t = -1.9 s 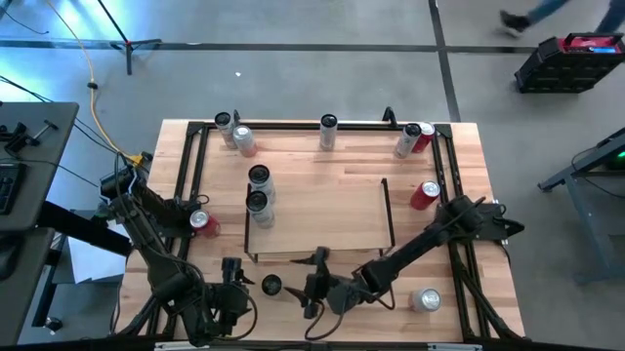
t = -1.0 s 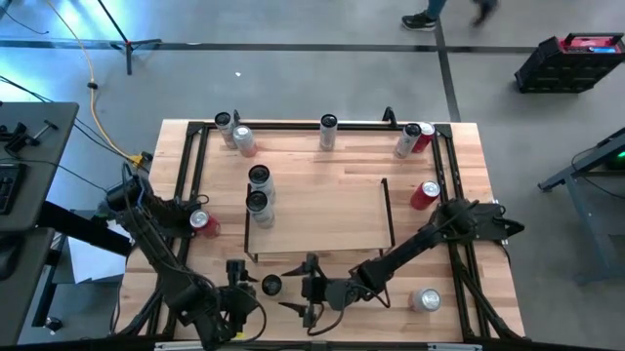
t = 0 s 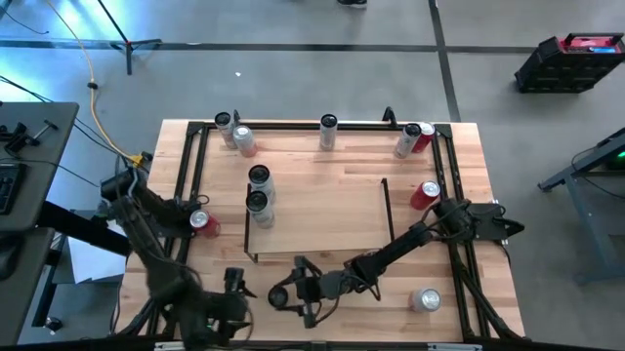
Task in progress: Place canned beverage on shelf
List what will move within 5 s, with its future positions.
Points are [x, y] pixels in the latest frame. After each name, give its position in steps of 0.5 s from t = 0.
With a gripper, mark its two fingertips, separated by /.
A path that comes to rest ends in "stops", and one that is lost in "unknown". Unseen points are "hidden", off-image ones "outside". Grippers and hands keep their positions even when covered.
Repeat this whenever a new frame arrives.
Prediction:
slim silver can with black lid: [279, 297] [281, 300] [283, 304] [284, 303] [283, 299] [283, 296] [283, 295] [283, 294] [282, 293] [281, 293] [280, 284]
robot's left gripper: [255, 299]/[250, 323] [248, 303]/[242, 329] [257, 291]/[254, 317] [253, 283]/[250, 309] [253, 284]/[250, 309] [252, 281]/[249, 306] [251, 279]/[248, 304] [251, 279]/[248, 304] [251, 279]/[248, 304] [251, 279]/[248, 304] [245, 275]/[240, 301]
robot's right gripper: [276, 310]/[273, 292] [285, 322]/[275, 305] [284, 320]/[272, 299] [288, 315]/[279, 290] [292, 304]/[288, 279] [296, 299]/[298, 273] [295, 318]/[298, 290] [287, 307]/[292, 280] [277, 302]/[281, 276] [276, 304]/[278, 285] [275, 297]/[275, 276]

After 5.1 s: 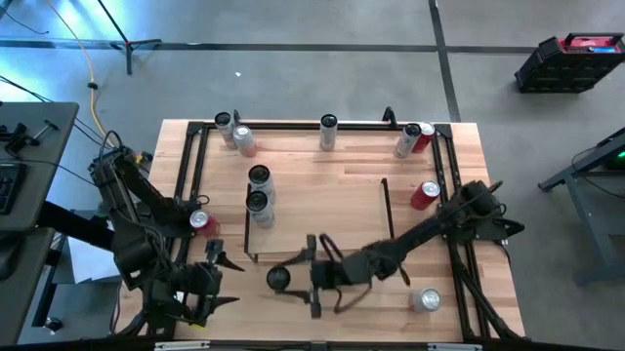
slim silver can with black lid: [280, 282] [276, 252] [275, 245] [273, 238] [273, 235] stops
robot's left gripper: [245, 272]/[239, 298] [246, 270]/[242, 296] [246, 268]/[242, 294] [246, 267]/[243, 293] [249, 262]/[247, 288] [249, 250]/[246, 277] [247, 249]/[244, 275] [243, 250]/[240, 277] stops
robot's right gripper: [275, 288]/[274, 266] [270, 256]/[268, 236] [267, 244]/[265, 224] [268, 241]/[266, 222] [268, 237]/[266, 218] [268, 240]/[265, 215] [267, 238]/[264, 211] [292, 242]/[291, 215] [288, 244]/[289, 219] [289, 245]/[289, 227] [290, 239]/[290, 232]

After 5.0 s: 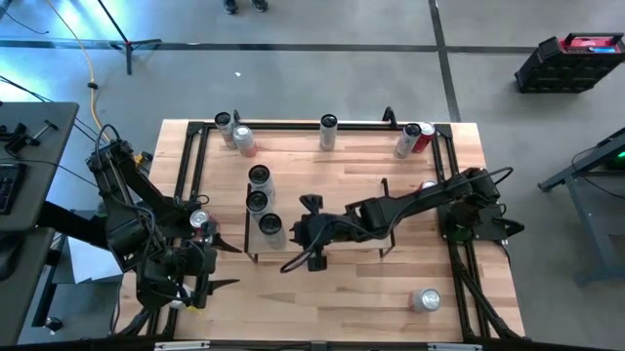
slim silver can with black lid: [273, 232] [272, 232] [268, 232] [264, 232] stops
robot's left gripper: [242, 253]/[239, 279] [239, 260]/[234, 287] [242, 250]/[238, 276] [243, 242]/[240, 269] [244, 240]/[242, 267] [234, 225]/[236, 249] [246, 229]/[247, 253] [245, 237]/[245, 261] [244, 231]/[245, 255] [246, 235]/[247, 259] [240, 211]/[242, 234]
robot's right gripper: [290, 239]/[290, 232] [287, 233]/[287, 230] [282, 228]/[282, 225] [277, 229]/[277, 225] [275, 226]/[275, 223] [272, 227]/[272, 223] [270, 226]/[270, 223] [271, 223]/[270, 219] [275, 245]/[274, 242] [272, 243]/[272, 240] [279, 230]/[279, 227]

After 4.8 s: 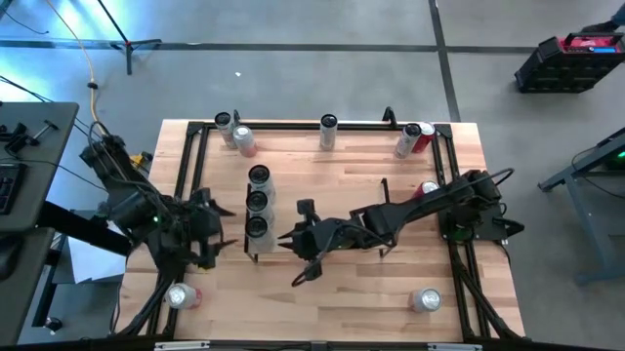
robot's left gripper: [237, 216]/[239, 239] [238, 199]/[243, 221] [238, 191]/[245, 212] [242, 190]/[249, 212] [243, 189]/[250, 211] [241, 194]/[246, 216] [238, 192]/[243, 214] [238, 192]/[243, 214] [236, 204]/[239, 226] [236, 225]/[237, 248] [238, 230]/[240, 253]
robot's right gripper: [278, 241]/[278, 237] [278, 217]/[278, 213] [274, 212]/[274, 209] [271, 211]/[272, 208] [271, 210]/[272, 206] [277, 205]/[277, 202] [274, 196]/[274, 193] [271, 199]/[272, 196] [280, 224]/[280, 220] [278, 253]/[278, 249] [273, 243]/[273, 239]

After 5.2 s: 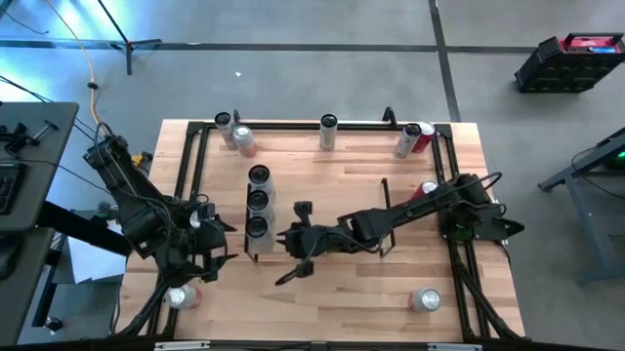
robot's left gripper: [237, 232]/[238, 254] [234, 239]/[235, 263] [228, 268]/[221, 295] [237, 302]/[232, 330] [242, 309]/[237, 337] [248, 299]/[246, 326] [245, 298]/[243, 324] [244, 299]/[242, 325] [237, 304]/[234, 331] [239, 301]/[236, 327] [239, 299]/[237, 326]
robot's right gripper: [277, 240]/[277, 237] [337, 227]/[338, 223] [361, 242]/[367, 224] [386, 275]/[393, 253] [374, 223]/[388, 206] [389, 138]/[409, 126] [394, 121]/[416, 114] [397, 135]/[418, 131] [391, 128]/[413, 125] [400, 131]/[421, 129] [400, 132]/[421, 131]

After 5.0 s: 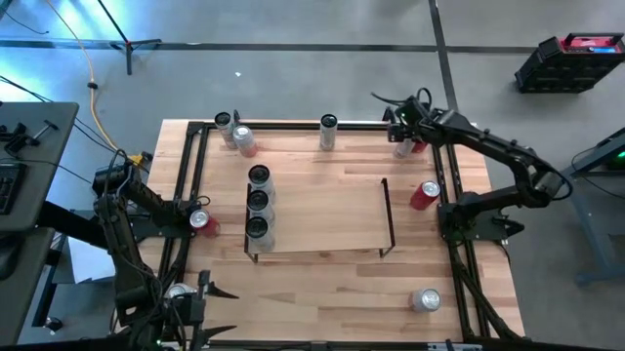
slim silver can with black lid: [407, 140] [407, 140] [406, 140] [405, 140] [404, 141] [394, 147] [380, 154] [334, 177] [300, 203] [293, 187] [289, 189]
robot's left gripper: [239, 299]/[237, 326] [239, 300]/[237, 326] [240, 299]/[238, 325] [240, 299]/[238, 325] [240, 299]/[238, 325] [238, 299]/[236, 326] [246, 291]/[244, 318] [231, 301]/[222, 329] [228, 292]/[220, 319] stops
robot's right gripper: [400, 132]/[421, 131] [400, 130]/[420, 130] [399, 130]/[419, 129] [400, 128]/[420, 130] [401, 129]/[416, 129] [390, 136]/[405, 134] [375, 143]/[388, 134] [330, 174]/[335, 156] [294, 208]/[293, 188] [287, 187]/[288, 168] [282, 190]/[283, 172]

